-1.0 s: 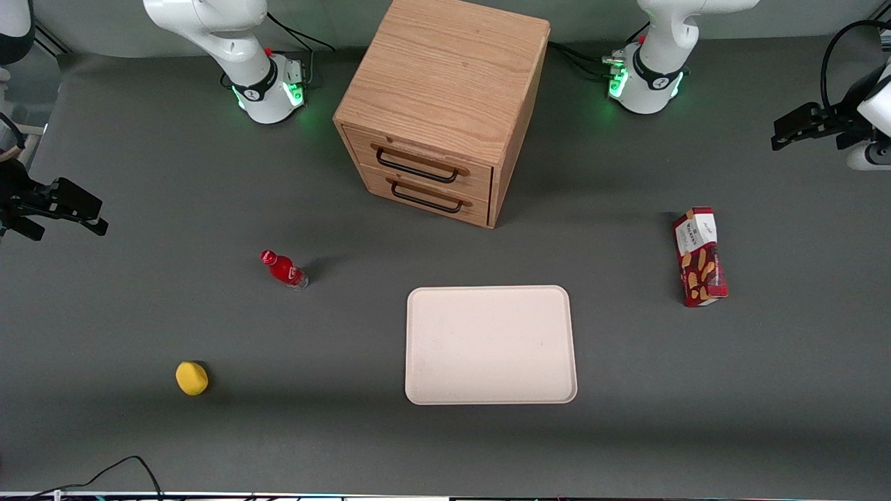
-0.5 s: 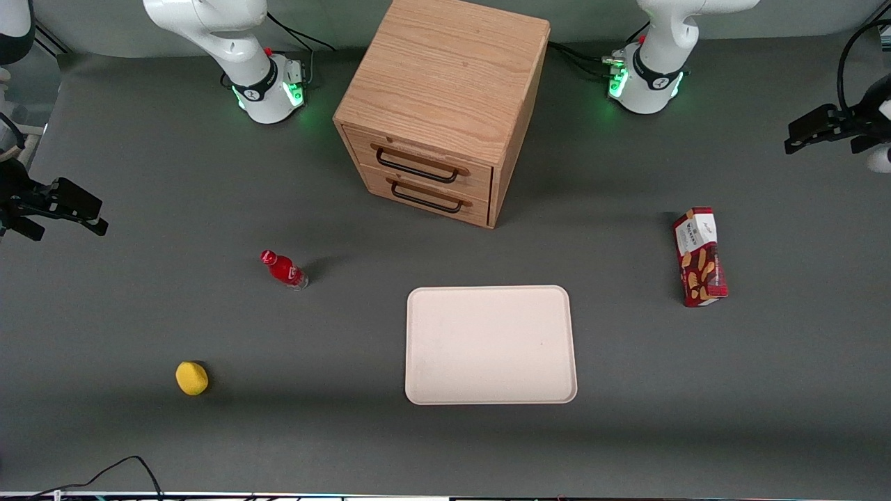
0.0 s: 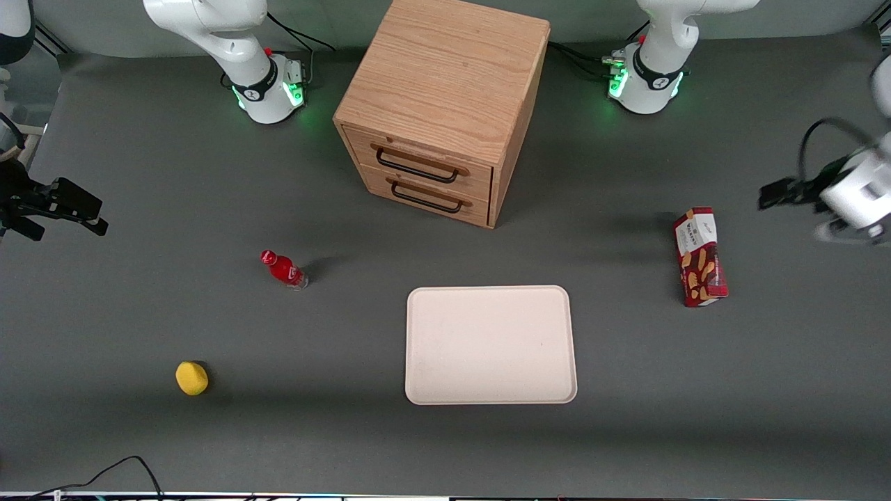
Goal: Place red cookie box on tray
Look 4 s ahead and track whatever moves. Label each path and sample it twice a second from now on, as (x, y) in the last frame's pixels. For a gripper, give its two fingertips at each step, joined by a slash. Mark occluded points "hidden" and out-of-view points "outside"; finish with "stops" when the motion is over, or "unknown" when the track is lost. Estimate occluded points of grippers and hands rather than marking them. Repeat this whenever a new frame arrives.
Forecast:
red cookie box: (700, 256) (700, 256) (707, 255) (729, 247) (676, 250) (620, 284) (565, 330) stops
gripper: (765, 202)/(817, 205) (699, 248)/(737, 254) (702, 258)/(708, 258) (732, 247)/(737, 248) (696, 240)/(701, 241) (600, 309)/(604, 309) (562, 330)/(565, 330) (557, 337)/(563, 337) (556, 336)/(592, 333)

